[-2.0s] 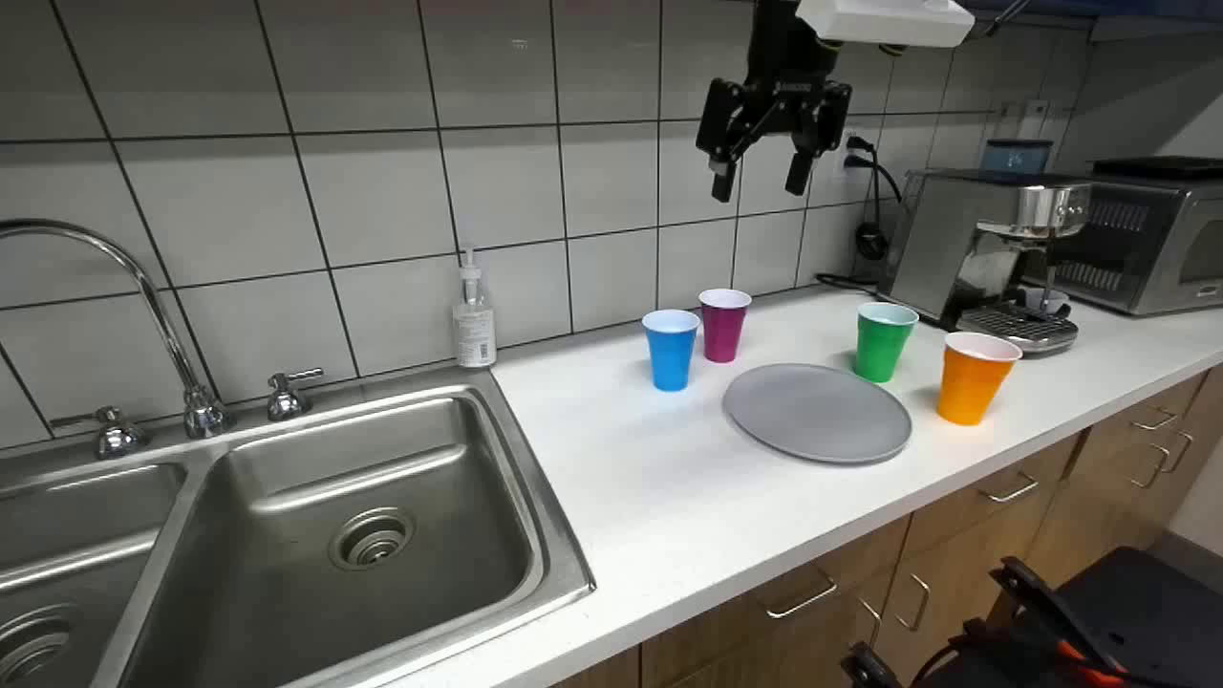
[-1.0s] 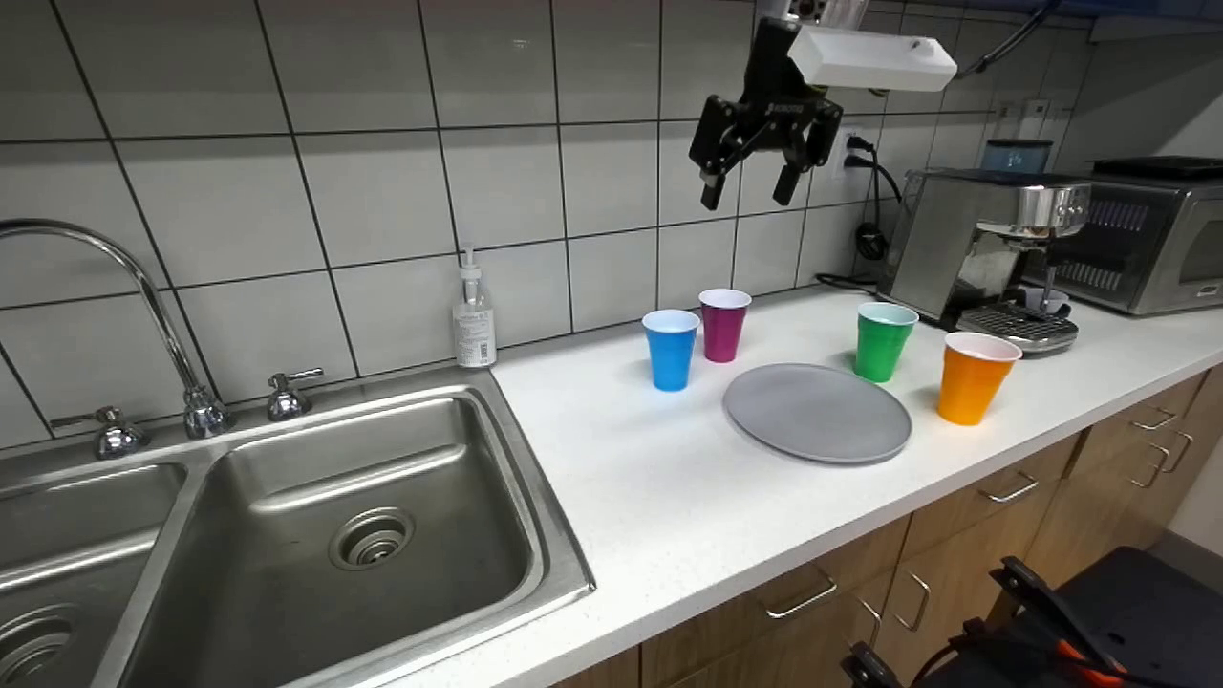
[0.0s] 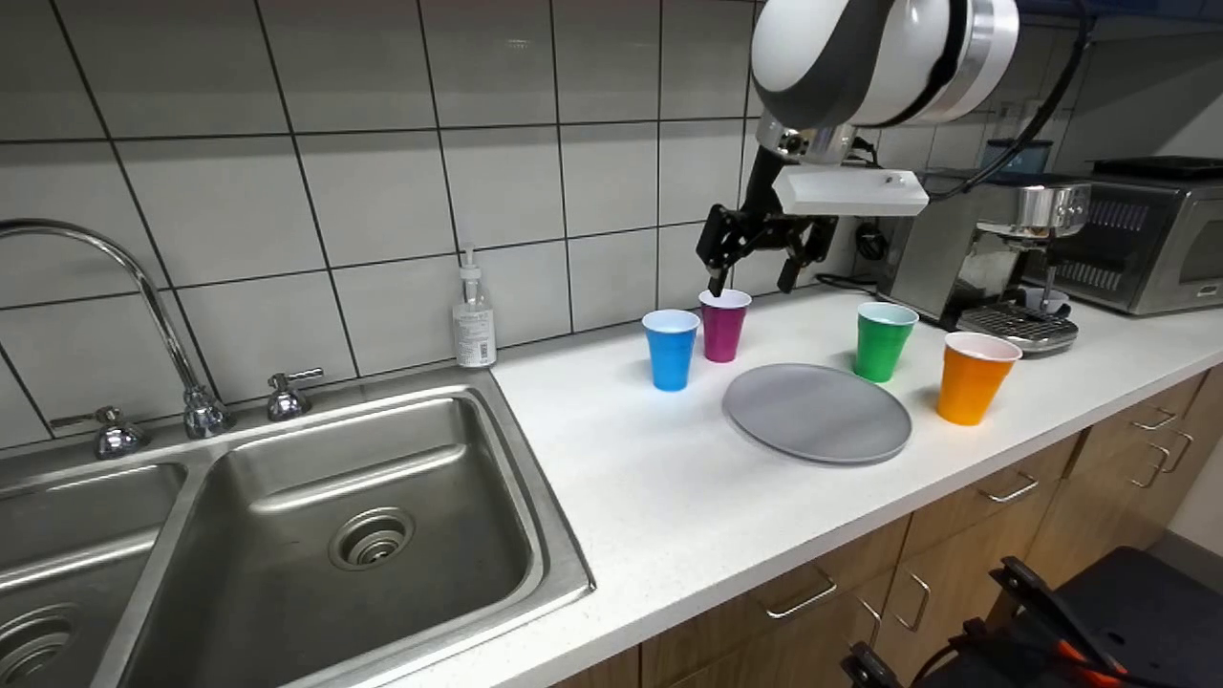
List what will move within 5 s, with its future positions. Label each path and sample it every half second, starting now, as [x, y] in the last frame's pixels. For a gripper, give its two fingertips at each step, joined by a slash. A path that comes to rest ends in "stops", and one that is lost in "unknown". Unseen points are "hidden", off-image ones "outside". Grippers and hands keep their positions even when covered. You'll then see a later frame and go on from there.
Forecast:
gripper: [779, 287]/[717, 293] [766, 306]/[703, 309] [745, 310]/[684, 307] [727, 314]/[669, 308] [722, 317]/[667, 310] [717, 324]/[663, 317] [720, 330]/[666, 324] [714, 336]/[671, 332] [698, 339]/[686, 338] [692, 335]/[690, 335] [691, 325]/[689, 325]

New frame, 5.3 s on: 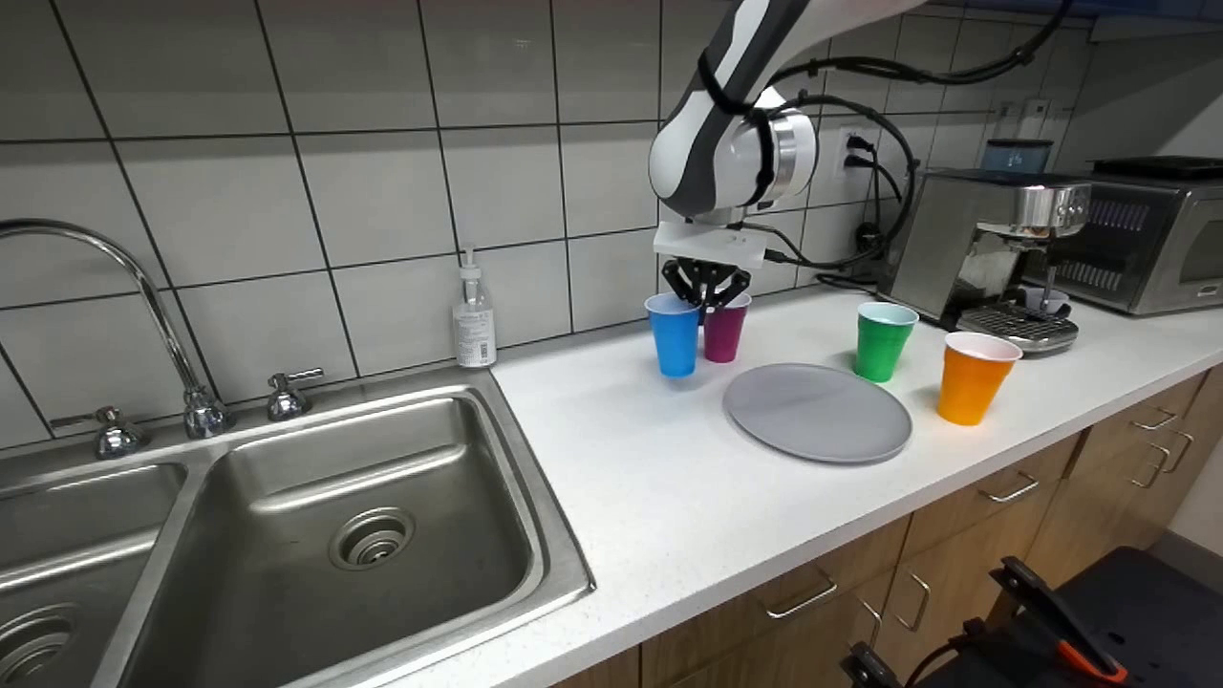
blue plastic cup: [675, 334] [704, 341] [742, 358] [769, 375] [781, 385] [786, 389] [789, 392] [800, 396] stops
gripper: [700, 323]/[698, 322] [733, 329]/[731, 329] [775, 344]/[773, 344] [801, 361]/[799, 361] [814, 371]/[811, 371] [816, 376]/[813, 376] [821, 379]/[818, 378] [836, 383]/[809, 379] [856, 376]/[792, 364] [867, 359]/[799, 345] [874, 335]/[806, 319]

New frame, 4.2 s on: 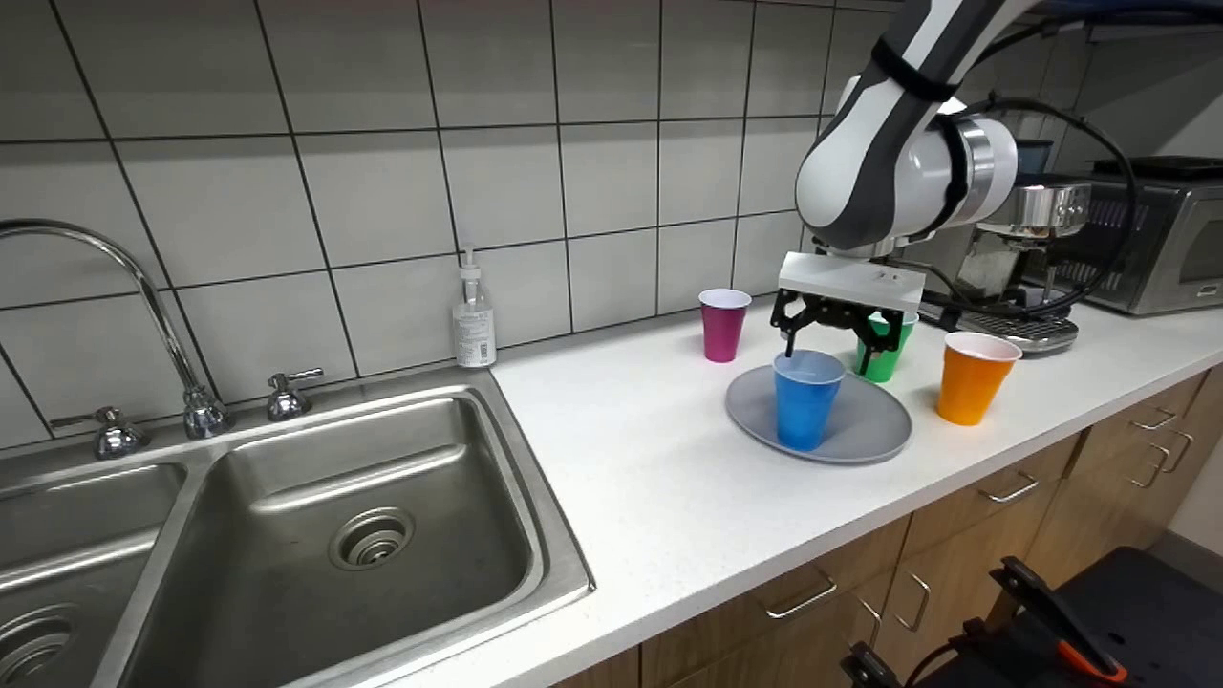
gripper: [860, 369]/[791, 356] [872, 351]/[803, 336] [870, 326]/[802, 310] [843, 306]/[780, 289] [820, 303]/[763, 288] [800, 300]/[747, 286] [784, 300]/[735, 285] [775, 305]/[729, 288] [773, 314]/[730, 297] [772, 316]/[730, 300] [768, 323]/[732, 310]

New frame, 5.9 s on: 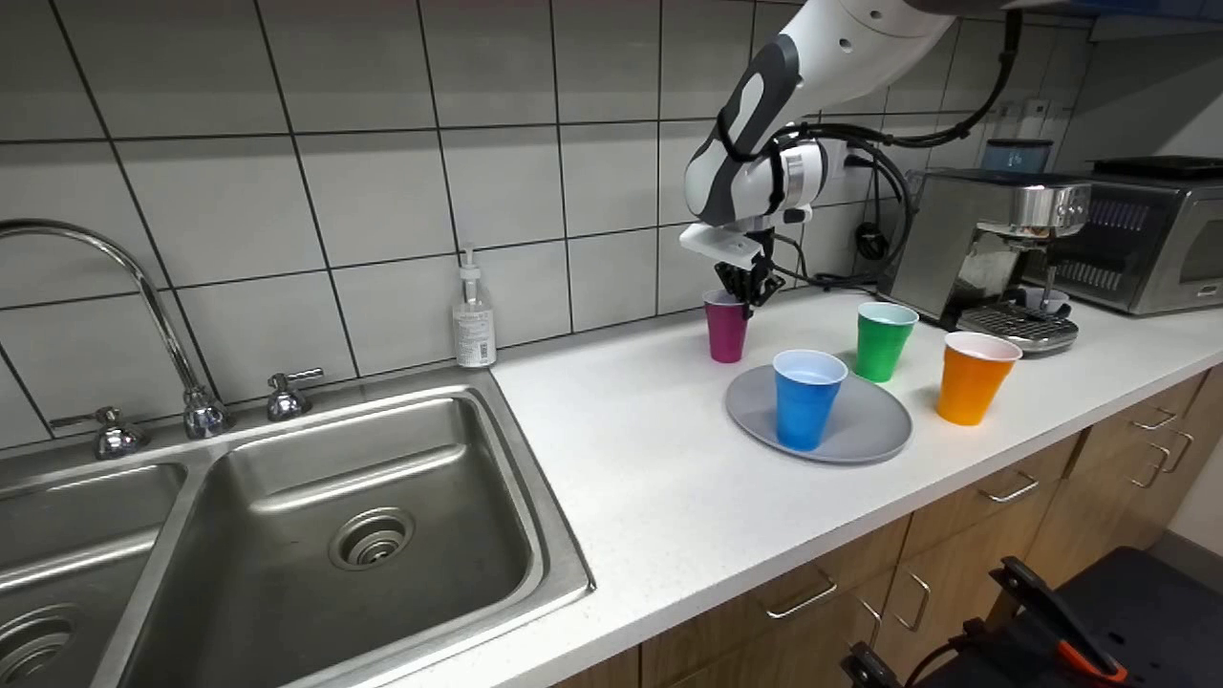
purple plastic cup: [726, 325] [726, 321] [731, 314] [744, 314] [762, 319] [779, 327] [785, 342] [785, 352] stops
gripper: [748, 318]/[746, 318] [748, 314]/[746, 314] [752, 307]/[750, 306] [764, 306]/[762, 305] [785, 309]/[783, 308] [805, 317]/[803, 317] [814, 330]/[811, 330] [814, 341]/[812, 340] stops

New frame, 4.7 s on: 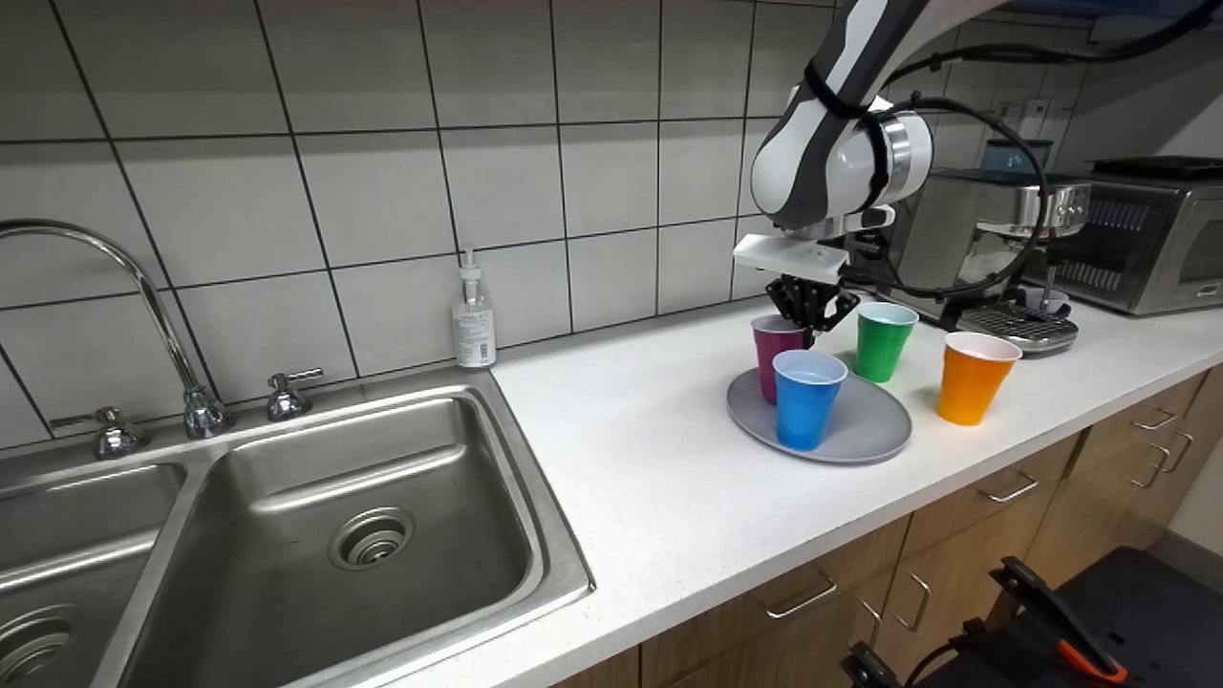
gripper: [809, 347]/[806, 346] [814, 348]/[801, 345] [831, 348]/[786, 336] [841, 344]/[784, 329] [858, 331]/[798, 316] [890, 315]/[827, 299] [924, 312]/[860, 296] [952, 310]/[887, 293] [961, 314]/[896, 294] [959, 323]/[896, 305] [975, 330]/[911, 313]

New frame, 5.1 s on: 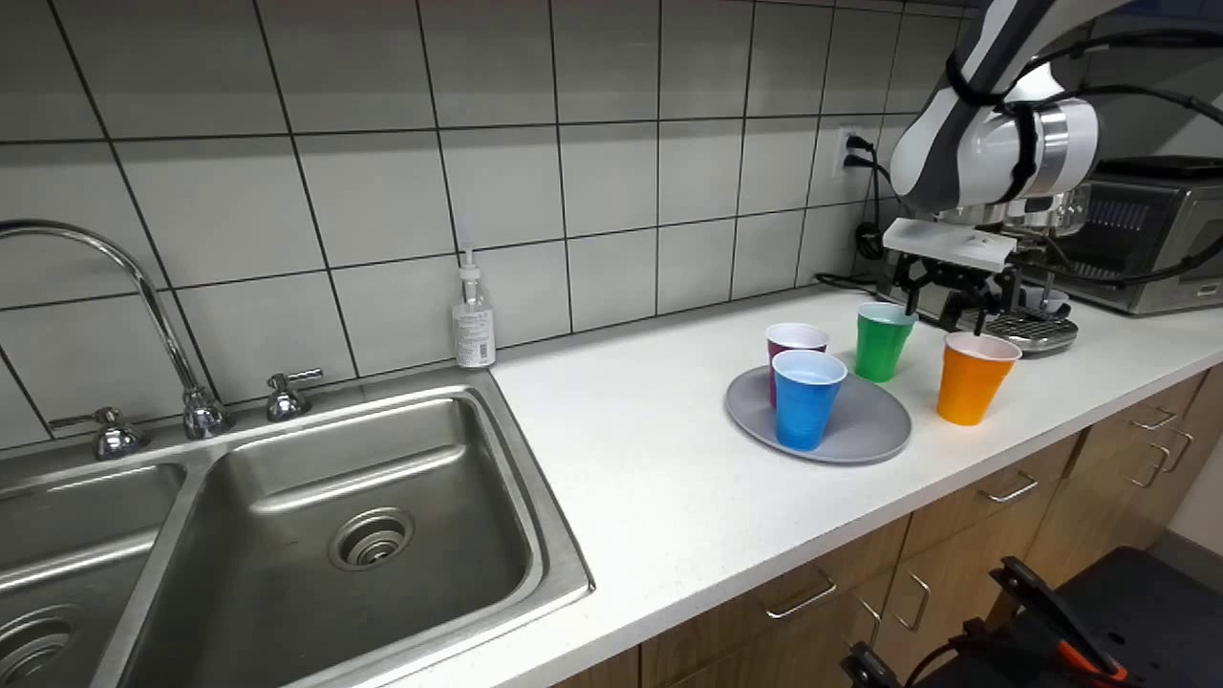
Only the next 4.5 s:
gripper: [977, 331]/[913, 315] [983, 343]/[918, 328] [985, 351]/[920, 335] [990, 352]/[925, 336] [989, 340]/[924, 324] [1006, 328]/[939, 310] [1042, 330]/[969, 310] [1072, 339]/[994, 318] [1084, 341]/[1005, 319] [1068, 350]/[990, 330]

